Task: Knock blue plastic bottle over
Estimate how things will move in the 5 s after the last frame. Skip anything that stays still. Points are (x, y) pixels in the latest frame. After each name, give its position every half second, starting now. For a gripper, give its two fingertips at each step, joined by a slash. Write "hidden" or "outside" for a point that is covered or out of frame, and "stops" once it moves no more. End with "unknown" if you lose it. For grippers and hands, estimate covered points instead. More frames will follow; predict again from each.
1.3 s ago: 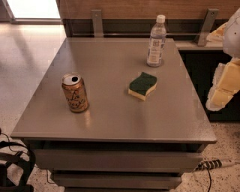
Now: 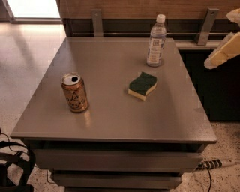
clear plastic bottle with blue label: (157, 42) (157, 42) (157, 42) (157, 42) (157, 42) (157, 42) (157, 42) (157, 41) (157, 38) (156, 34) (158, 36)
white robot gripper with yellow fingers: (207, 65)/(228, 16) (192, 54)/(218, 18) (185, 49)/(214, 17) (178, 48)/(207, 19) (167, 49)/(194, 25) (157, 50)/(180, 32) (150, 48)/(169, 35) (147, 45)/(158, 37) (147, 42)/(153, 35) (147, 39)/(153, 32) (149, 41)/(154, 34)

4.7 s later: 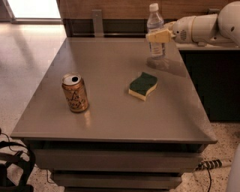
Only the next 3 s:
clear plastic bottle with blue label: (156, 33) (159, 38) (162, 42) (161, 49) (150, 57) stops
white robot gripper with yellow fingers: (147, 37)/(153, 30) (150, 43)/(155, 35) (153, 49)/(157, 41) (152, 56)/(155, 47) (142, 63)/(145, 54) stops

